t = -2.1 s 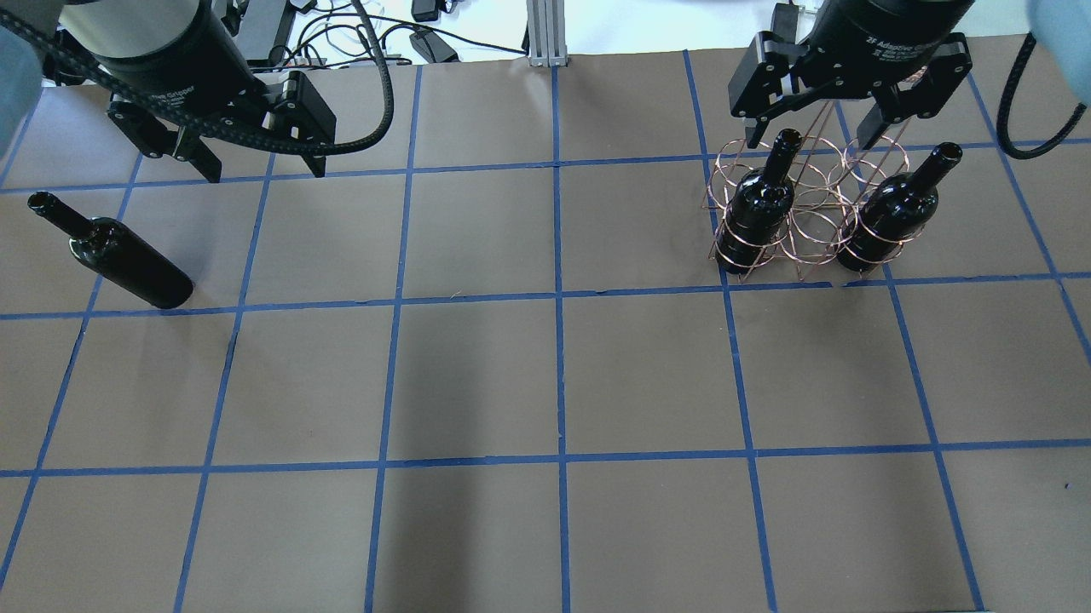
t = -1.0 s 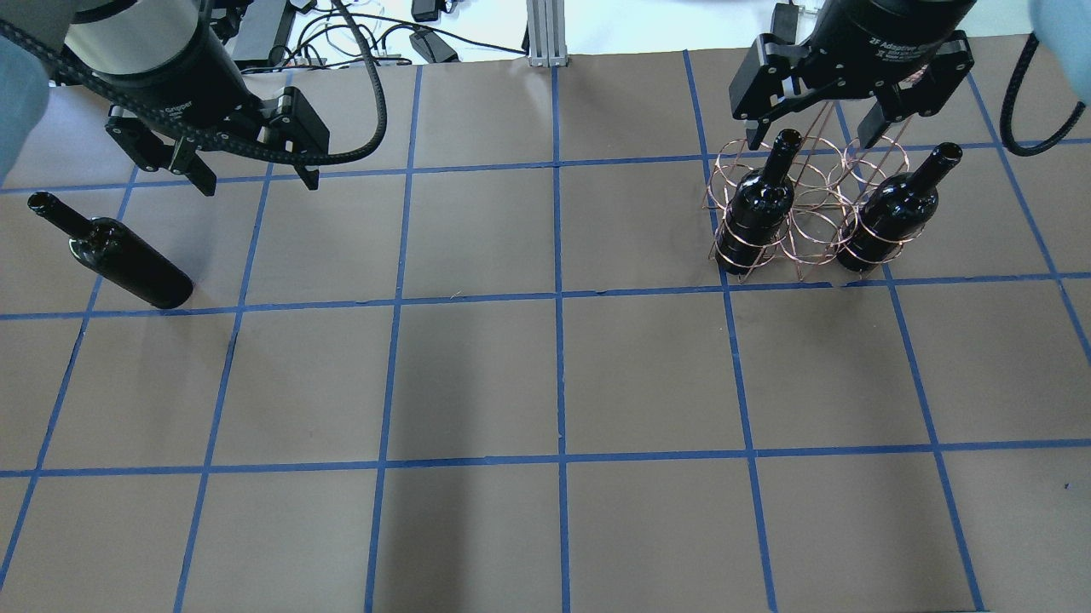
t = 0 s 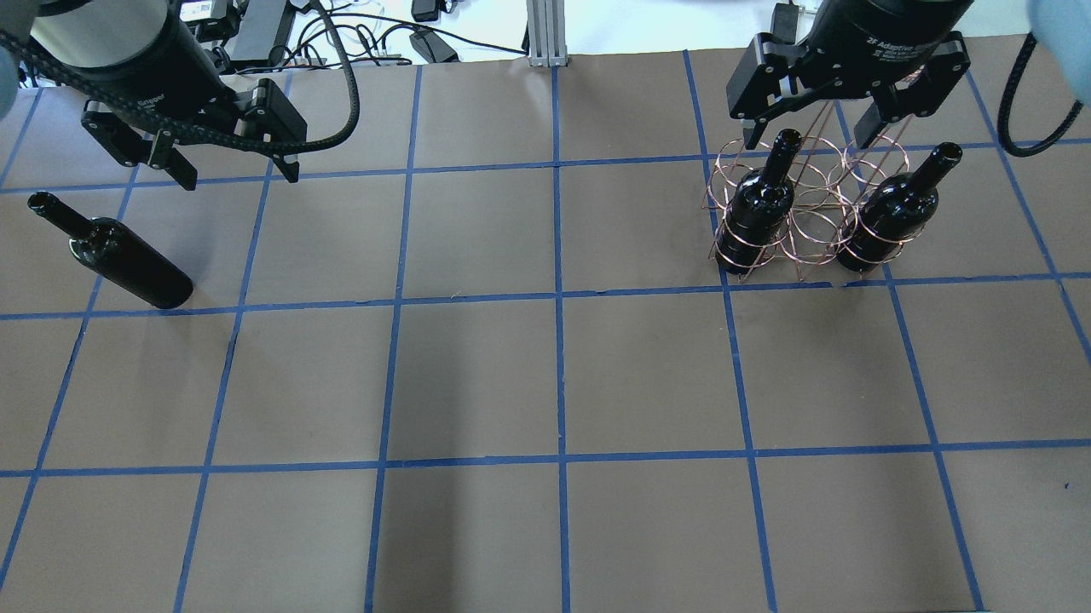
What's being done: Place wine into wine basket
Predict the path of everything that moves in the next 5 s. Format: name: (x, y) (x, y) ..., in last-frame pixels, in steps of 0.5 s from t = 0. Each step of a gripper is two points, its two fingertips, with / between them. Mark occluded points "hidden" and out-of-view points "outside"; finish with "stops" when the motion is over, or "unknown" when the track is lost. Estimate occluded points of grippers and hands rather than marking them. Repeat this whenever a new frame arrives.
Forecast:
robot's left gripper: (197, 181)/(291, 174) (194, 180)/(288, 172) (117, 168)/(210, 159) outside/(73, 163) outside/(49, 172) (13, 187)/(82, 187) (42, 205)/(100, 205) (51, 214)/(98, 215) (49, 217)/(91, 218) (62, 218)/(86, 219) (66, 205)/(89, 206)

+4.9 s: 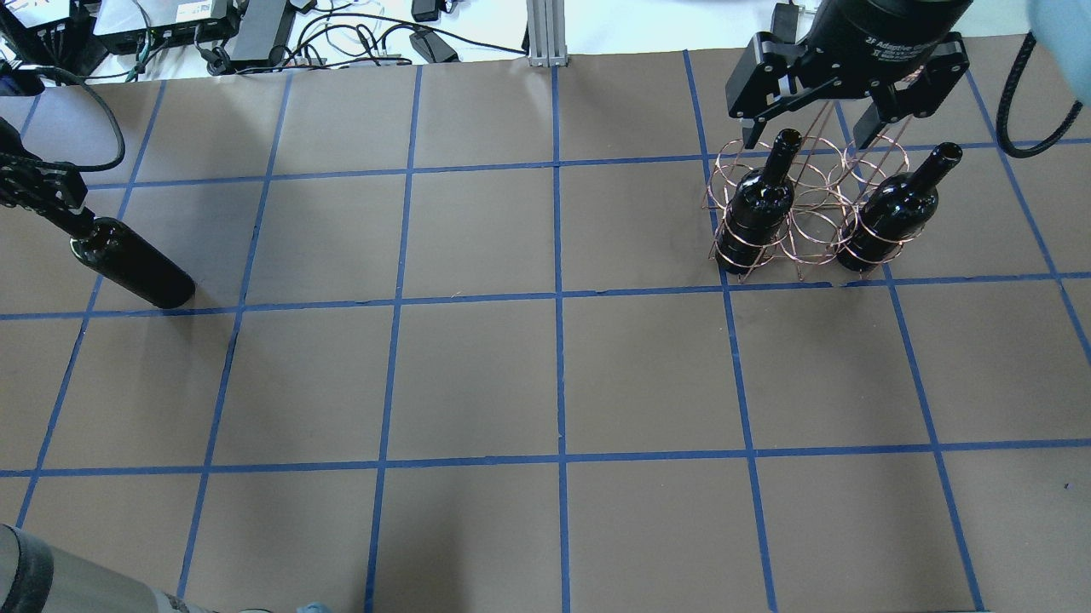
dark wine bottle: (123, 257) (171, 213) (278, 203) (368, 243) (418, 310) (435, 336) (442, 348) (447, 359) (452, 370) stops
robot's left gripper: (64, 211)/(86, 212) (112, 170)/(138, 168) (237, 159)/(264, 155) (342, 219)/(369, 215) (382, 275)/(409, 273) (404, 300)/(431, 300) (408, 316)/(435, 316) (415, 319)/(441, 320) (420, 326)/(447, 327) (406, 319)/(463, 320) (327, 227)/(411, 222)

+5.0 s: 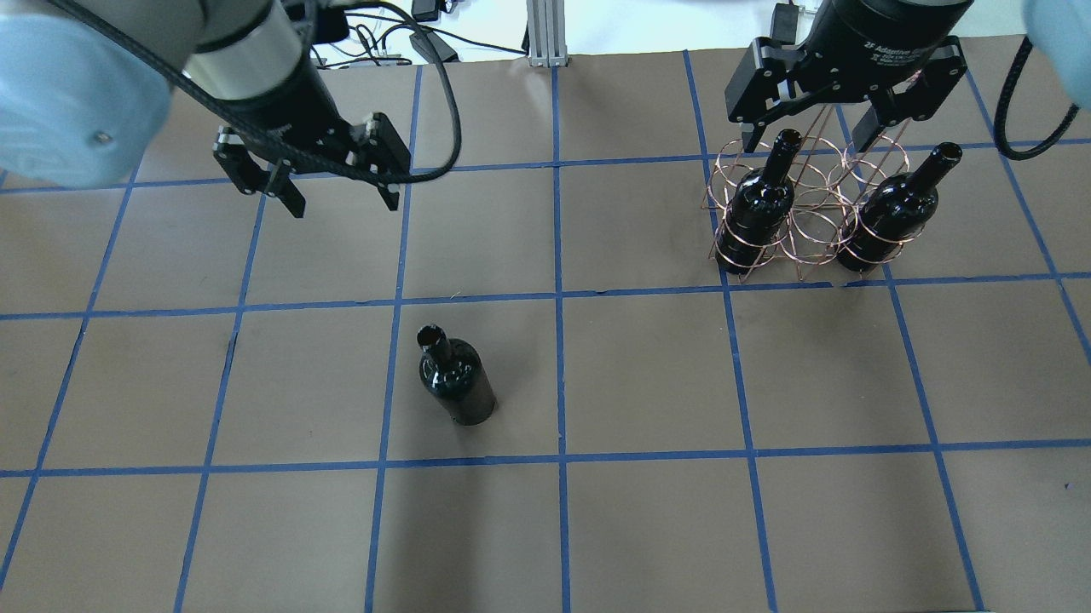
dark wine bottle: (455, 376) (455, 373) (455, 374) (455, 375) (455, 376) (455, 376) (455, 376) (455, 377) (454, 378) (453, 374) (520, 327)
robot's left gripper: (312, 216)/(397, 210) (180, 160)/(271, 156) (136, 166)/(230, 160) (127, 173)/(222, 165) stops
robot's right gripper: (751, 143)/(855, 143) (750, 143)/(851, 140) (691, 159)/(785, 153) (510, 195)/(602, 193) (407, 280)/(493, 283) (411, 318)/(490, 320) (409, 335)/(484, 339) (415, 345)/(479, 349) (428, 353)/(462, 355) (433, 350)/(460, 352) (509, 289)/(538, 290)

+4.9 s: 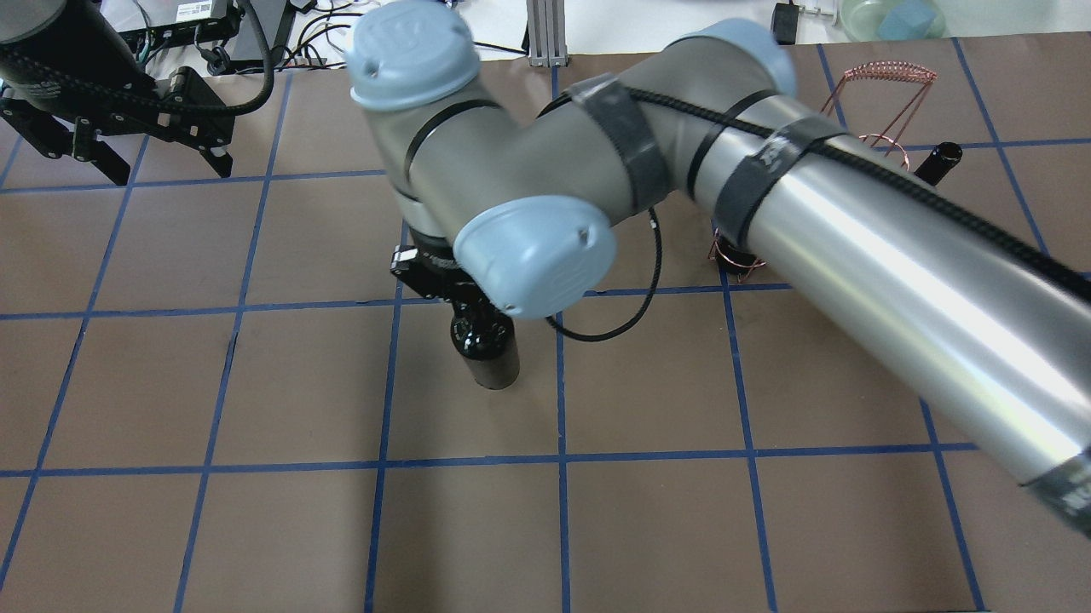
dark wine bottle: (484, 339) (680, 275) (822, 225) (856, 174) (855, 159) (849, 172) (840, 182) (825, 207) stops
robot's left gripper: (129, 177)/(224, 170) (129, 178)/(224, 170) (131, 179)/(227, 172) (149, 181)/(245, 172) (174, 183)/(272, 172) (177, 182)/(275, 173) (173, 184)/(272, 175) (172, 185)/(271, 176) (175, 190)/(274, 181) stops
robot's right gripper: (484, 302)/(512, 303) (666, 232)/(697, 230) (846, 181)/(878, 177) (880, 114)/(912, 109) (877, 105)/(907, 101) (870, 117)/(899, 113) (849, 137)/(876, 134) (845, 144)/(876, 140) (860, 117)/(950, 104) (850, 150)/(956, 138) (816, 166)/(921, 157)

